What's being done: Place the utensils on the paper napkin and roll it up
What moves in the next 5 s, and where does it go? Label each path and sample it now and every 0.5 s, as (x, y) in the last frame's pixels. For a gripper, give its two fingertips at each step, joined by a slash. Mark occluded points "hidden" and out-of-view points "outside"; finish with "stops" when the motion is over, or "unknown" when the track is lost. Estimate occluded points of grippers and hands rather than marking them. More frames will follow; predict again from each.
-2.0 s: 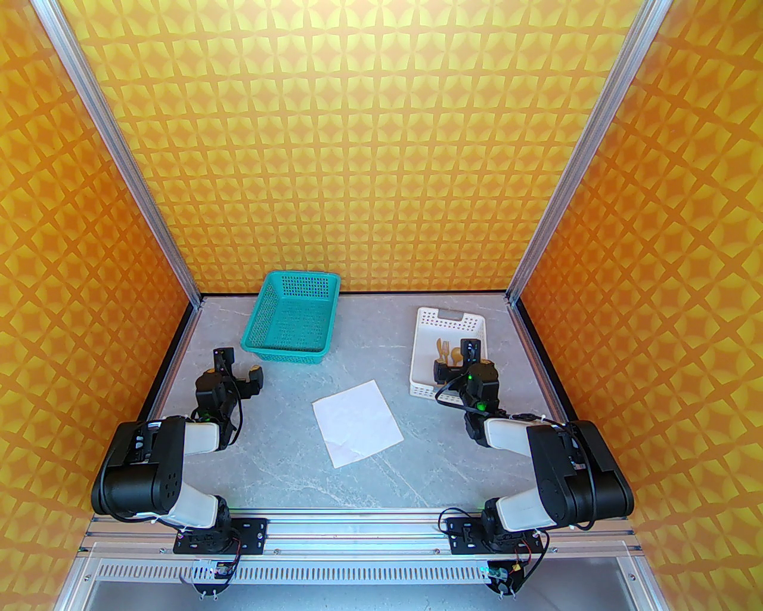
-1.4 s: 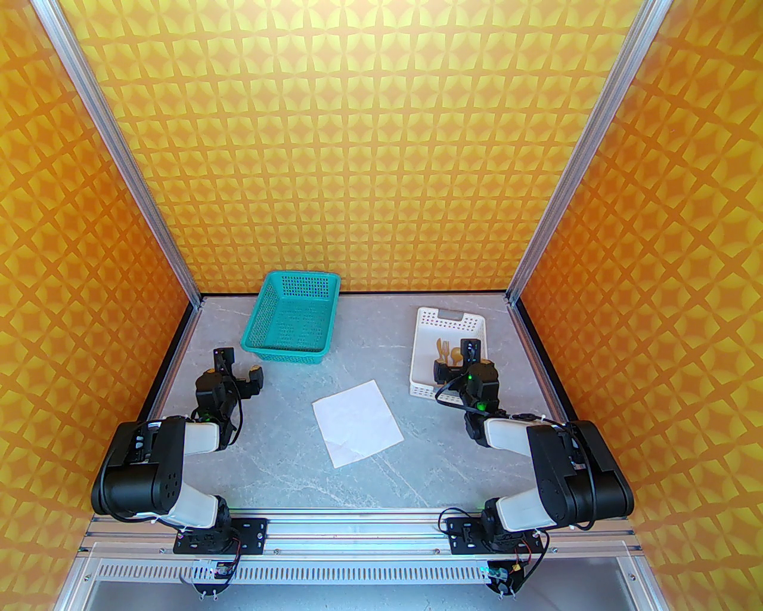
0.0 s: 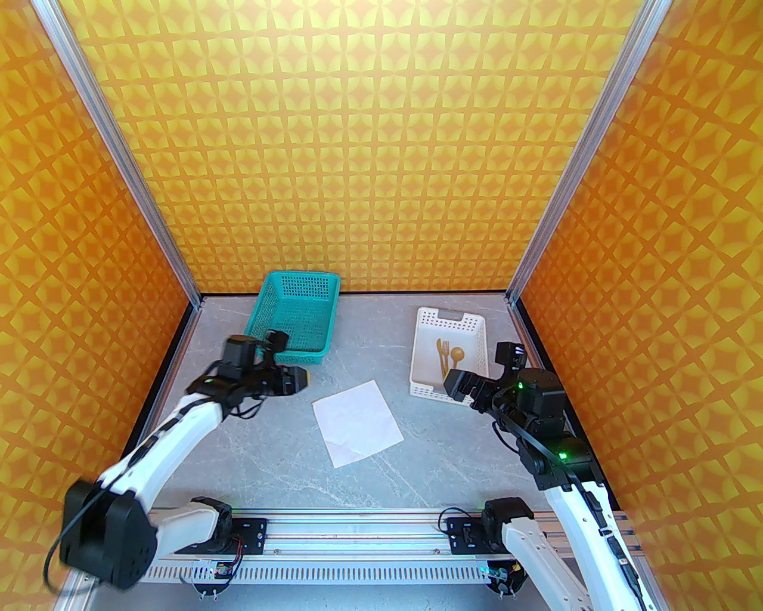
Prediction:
left gripper: (309, 378)/(286, 365) (331, 400)/(317, 389) (328, 407)/(317, 398) (325, 419)/(317, 411) (323, 436)/(316, 430) (324, 439)/(315, 432) (329, 431)/(318, 423) (335, 420)/(321, 412) (343, 422)/(333, 414) stops
right gripper: (446, 378)/(475, 372) (445, 382)/(473, 375) (444, 381)/(473, 374) (438, 387)/(464, 379) (423, 402)/(445, 392) (390, 440)/(403, 426) (377, 460)/(387, 448) (371, 475)/(379, 465) (370, 477)/(376, 470) (370, 476)/(374, 470) (366, 473)/(372, 464)

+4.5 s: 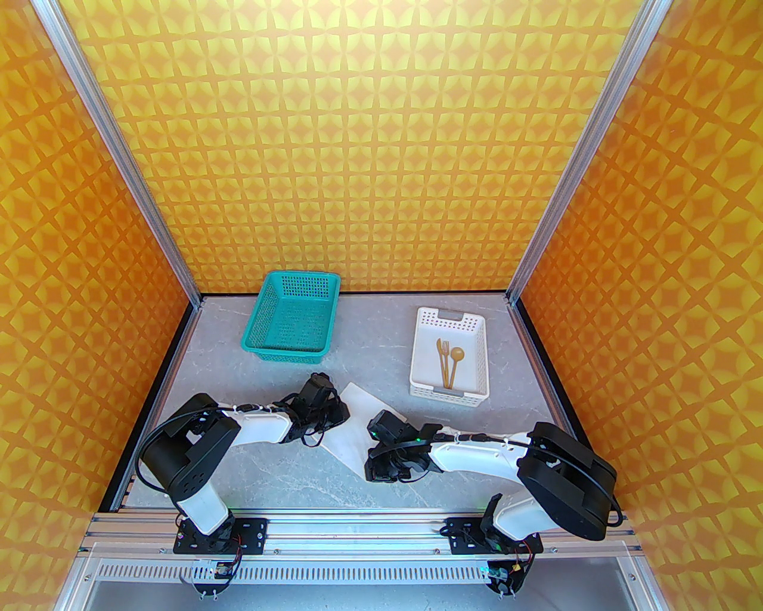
left gripper: (343, 421)/(334, 413) (346, 418)/(335, 411) (341, 399)/(324, 391) (314, 382)/(287, 373) (294, 385)/(261, 376) (291, 388)/(257, 380) stops
right gripper: (370, 476)/(374, 470) (366, 473)/(372, 464) (393, 433)/(406, 421) (425, 387)/(443, 379) (441, 361)/(461, 361) (446, 362)/(464, 365) (448, 367)/(464, 371) (450, 371)/(462, 374) (453, 372)/(459, 374) (453, 372)/(458, 373) (454, 365)/(460, 366)

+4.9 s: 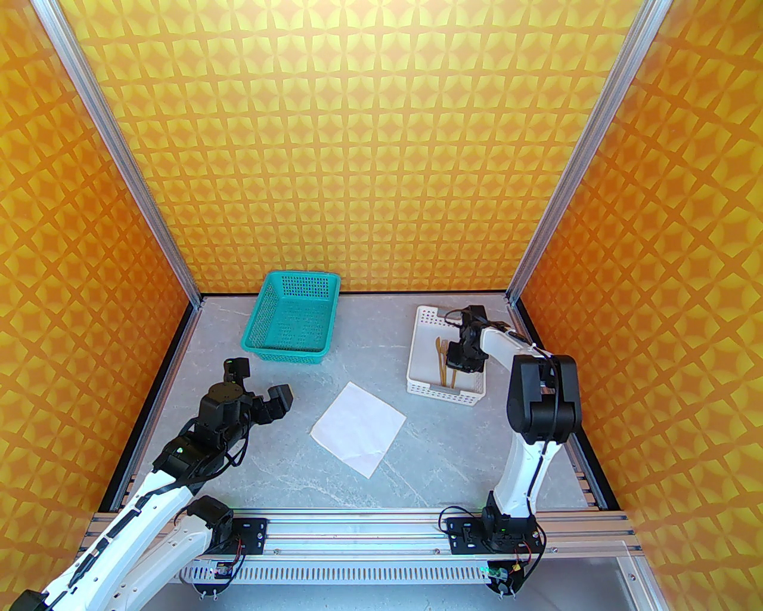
wooden spoon: (457, 363) (461, 344) (436, 348) (402, 378) (367, 408) (358, 416) stops
right gripper: (453, 369)/(459, 370) (458, 348)/(464, 350) (433, 354)/(439, 356) (399, 384)/(405, 384) (365, 413)/(370, 413) (355, 422)/(361, 422) (354, 426)/(360, 426) stops

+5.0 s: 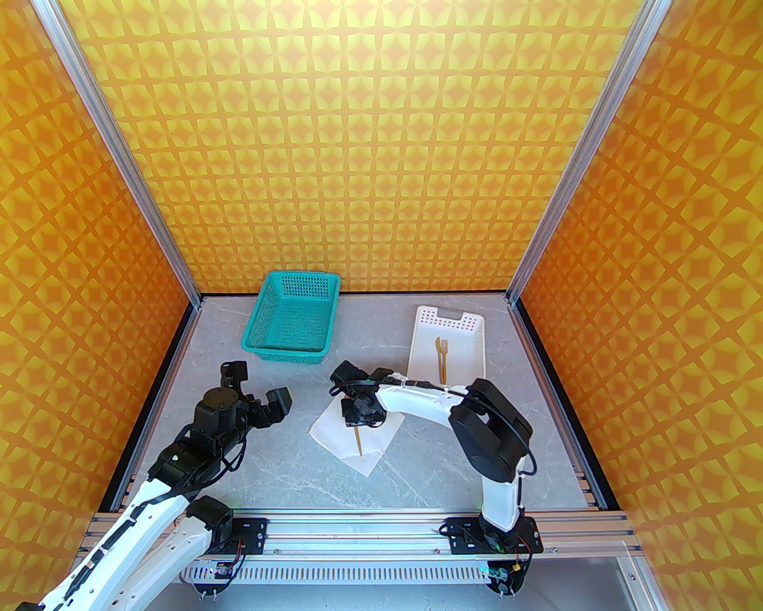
right gripper: (349, 424)/(364, 424) (378, 392)/(395, 390) (415, 366)/(433, 365) (438, 361)/(455, 364) (442, 361)/(458, 364) (440, 361)/(454, 363) (441, 364)/(452, 365) (444, 362)/(453, 363) (447, 360)/(454, 361) (449, 358)/(455, 359) (439, 358)/(445, 359)

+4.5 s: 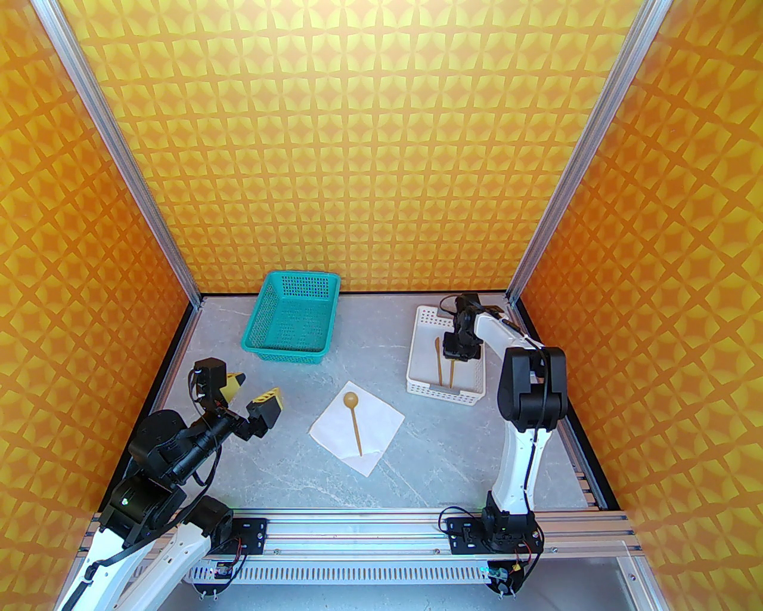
wooden fork: (453, 359) (443, 358) (432, 357) (405, 377) (379, 406) (366, 423) stops
right gripper: (449, 358)/(455, 359) (439, 358)/(445, 359) (429, 358)/(435, 359) (403, 379)/(408, 380) (376, 407)/(382, 407) (363, 423)/(369, 423) (360, 424)/(366, 424) (359, 423)/(365, 423) (358, 424)/(366, 424) (357, 419)/(368, 419) (357, 415)/(369, 415)

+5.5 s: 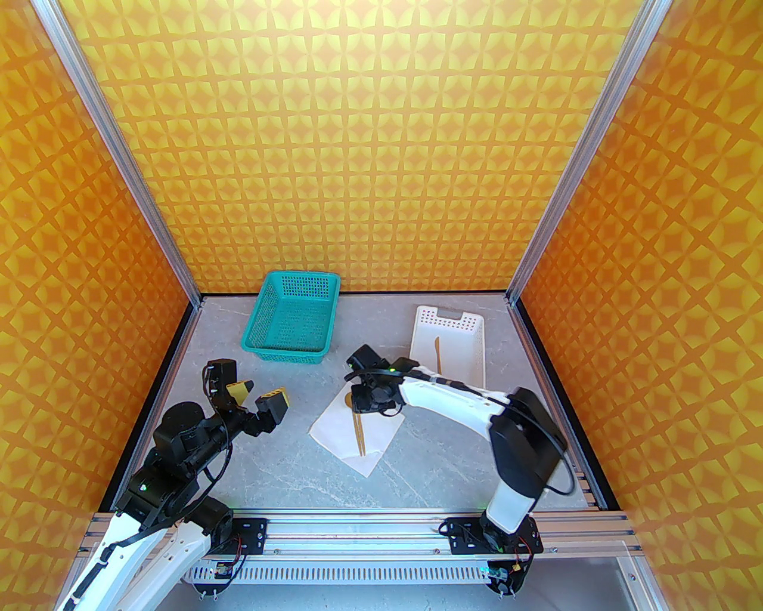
wooden knife: (439, 360) hidden (439, 360) (439, 360) (439, 360) (439, 360) (440, 360) (442, 361) (442, 362) (444, 355) (447, 347)
right gripper: (356, 411)/(371, 411) (390, 377)/(407, 376) (433, 360)/(451, 363) (439, 360)/(457, 364) (438, 360)/(454, 363) (435, 363)/(450, 365) (436, 365)/(449, 366) (439, 365)/(446, 365) (440, 365)/(446, 365) (442, 358)/(448, 358) (444, 350)/(449, 350)

